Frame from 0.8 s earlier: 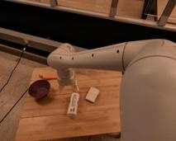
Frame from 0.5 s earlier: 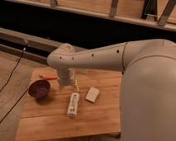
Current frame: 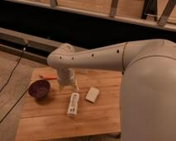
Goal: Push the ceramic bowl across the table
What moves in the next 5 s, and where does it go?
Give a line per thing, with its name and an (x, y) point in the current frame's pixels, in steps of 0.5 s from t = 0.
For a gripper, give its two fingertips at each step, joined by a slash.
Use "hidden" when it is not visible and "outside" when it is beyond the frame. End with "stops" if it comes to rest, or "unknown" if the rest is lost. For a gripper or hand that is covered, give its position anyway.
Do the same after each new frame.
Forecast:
robot's right gripper: (61, 93)/(78, 91) (61, 93)/(78, 91) (61, 93)/(78, 91) (61, 93)/(78, 91) (61, 93)/(78, 91) (61, 93)/(78, 91) (64, 92)/(81, 90) (70, 90)/(84, 87) (68, 87)/(81, 83) (63, 88)/(75, 83) (55, 93)/(67, 87)

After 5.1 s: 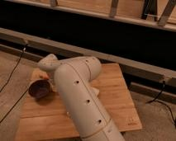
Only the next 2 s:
dark purple ceramic bowl: (39, 89) (29, 93) (19, 101) (14, 116) (4, 119)
robot's right gripper: (54, 94)/(66, 87) (44, 98)/(56, 89) (33, 101)/(43, 91) (22, 108)/(33, 96) (16, 110)/(26, 98)

